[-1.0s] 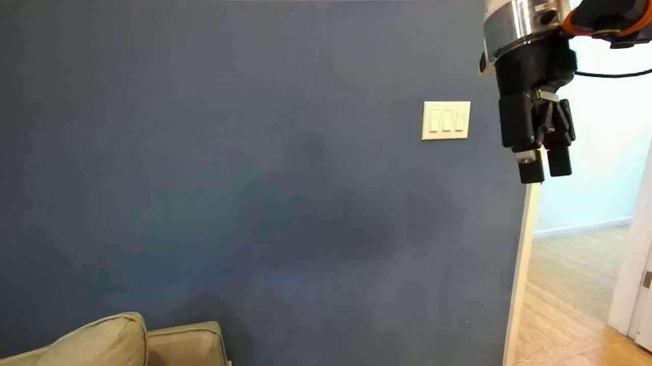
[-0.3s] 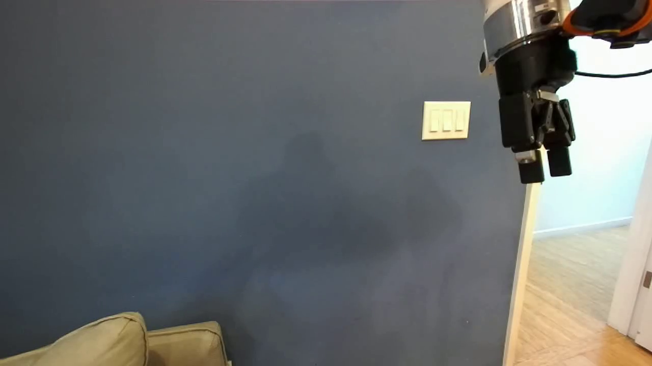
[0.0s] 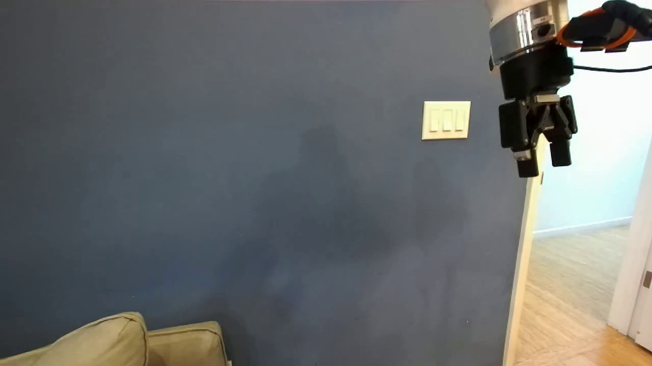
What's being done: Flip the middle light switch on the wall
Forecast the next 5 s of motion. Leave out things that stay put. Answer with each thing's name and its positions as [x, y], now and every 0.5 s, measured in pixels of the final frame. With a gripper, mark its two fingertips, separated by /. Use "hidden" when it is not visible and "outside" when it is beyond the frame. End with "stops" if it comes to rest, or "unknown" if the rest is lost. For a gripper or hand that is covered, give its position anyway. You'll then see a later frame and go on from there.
gripper: [560, 167]/[529, 177] [544, 142]/[511, 149] [503, 126]/[489, 131] [480, 126]/[479, 127] [479, 126]/[479, 126] [477, 128]/[477, 128] [465, 125]/[464, 125] [458, 127]/[458, 127] [451, 127]/[450, 127] [446, 128]/[446, 129] [446, 131]/[446, 131]

